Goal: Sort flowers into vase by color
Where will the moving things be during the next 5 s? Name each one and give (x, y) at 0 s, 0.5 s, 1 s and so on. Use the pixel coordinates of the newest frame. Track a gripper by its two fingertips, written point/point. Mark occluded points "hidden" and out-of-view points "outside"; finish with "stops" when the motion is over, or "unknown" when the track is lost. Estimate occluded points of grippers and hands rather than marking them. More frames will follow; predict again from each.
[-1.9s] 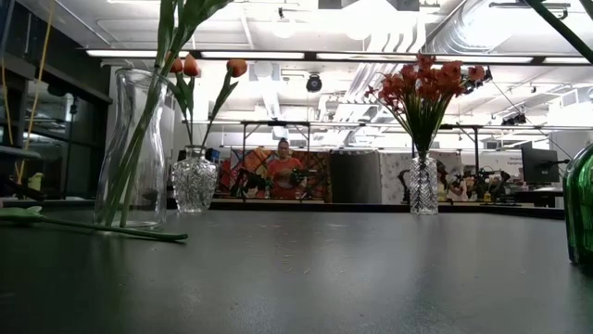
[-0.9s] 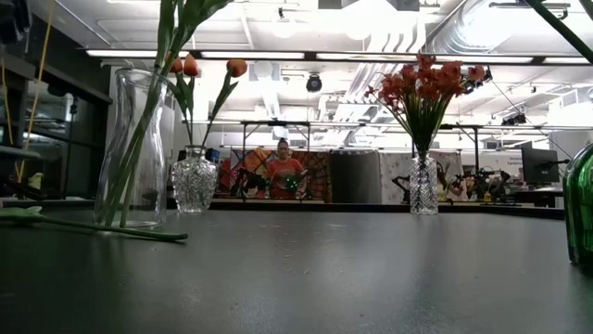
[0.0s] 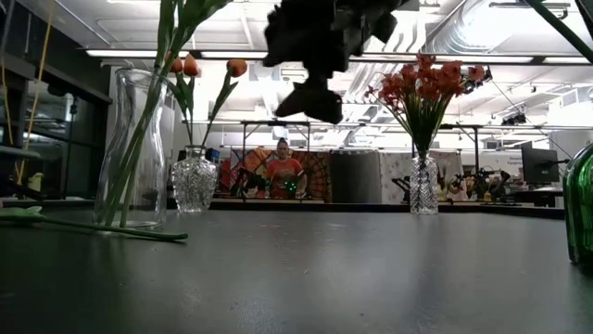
tulip with green stem and leaves: (65, 223) (65, 223) (65, 223) (65, 223) (65, 223) (65, 223) (65, 223) (65, 223) (65, 223) (74, 223) (79, 224)
flower with dark green stem: (562, 28) (562, 28) (562, 28) (560, 28) (563, 25) (567, 21) (572, 15) (576, 12) stops
black robot gripper: (264, 64)/(276, 114) (218, 87)/(234, 127) (196, 124)/(208, 157) (173, 156)/(187, 174) (159, 191)/(170, 201) (148, 208)/(157, 214) (150, 219)/(159, 226) (163, 235)/(172, 238) (171, 237)/(177, 238) (200, 235)/(204, 236) (202, 216)/(208, 219)

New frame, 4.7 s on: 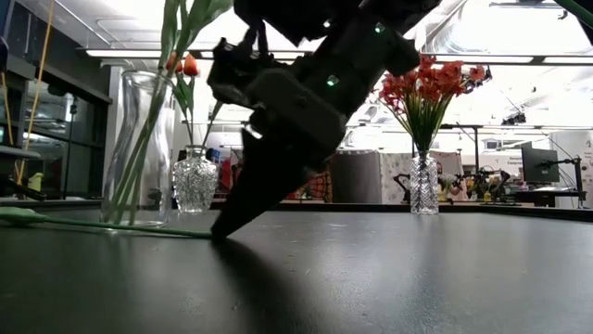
tulip with green stem and leaves: (79, 224) (79, 224) (78, 224) (77, 224) (78, 222) (72, 216) (82, 225) (82, 225) (81, 225) (78, 222) (81, 209)
flower with dark green stem: (578, 10) (580, 9) (581, 8) (582, 8) (584, 6) (584, 6) hidden (528, 70) (493, 73) (530, 45) hidden
black robot gripper: (213, 235)/(218, 236) (195, 204)/(202, 208) (175, 190)/(184, 196) (161, 235)/(169, 235) (187, 231)/(193, 230) (193, 189)/(199, 191) (157, 105)/(167, 111) (121, 180)/(140, 185) (119, 214)/(138, 212) (129, 230)/(137, 230) (191, 192)/(197, 193)

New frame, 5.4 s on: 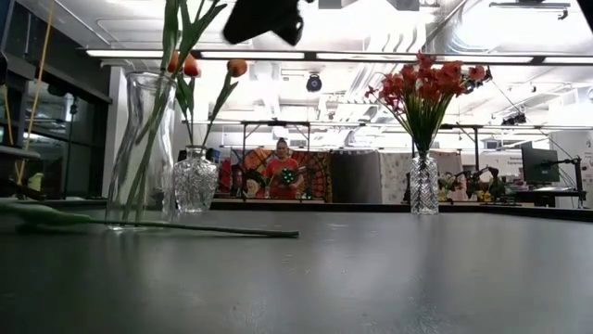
yellow tulip: (183, 56) (205, 39) (241, 105) (268, 177) (241, 190) (215, 203) (204, 208) stops
flower with dark green stem: hidden hidden hidden hidden hidden hidden hidden (489, 93) (513, 197) (519, 223) (519, 223)
black robot gripper: (225, 37)/(233, 41) (271, 17)/(278, 21) (268, 12)/(274, 17) (255, 10)/(260, 16) outside outside outside outside outside outside outside

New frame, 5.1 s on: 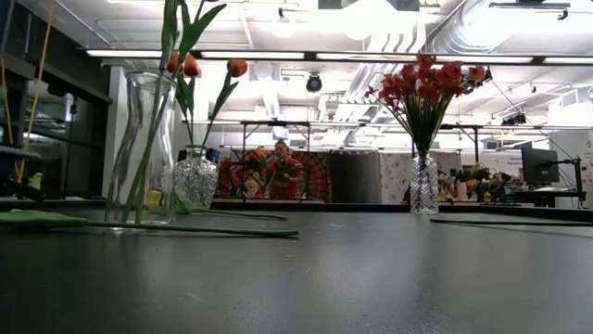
tulip with green stem and leaves: (104, 224) (104, 224) (104, 224) (104, 224) (103, 224) (100, 217) (102, 189) hidden hidden hidden hidden
black robot gripper: outside outside (211, 66)/(218, 97) (149, 182)/(167, 189) (144, 221)/(161, 218) (144, 221)/(152, 221) (173, 182)/(180, 183) outside outside outside outside

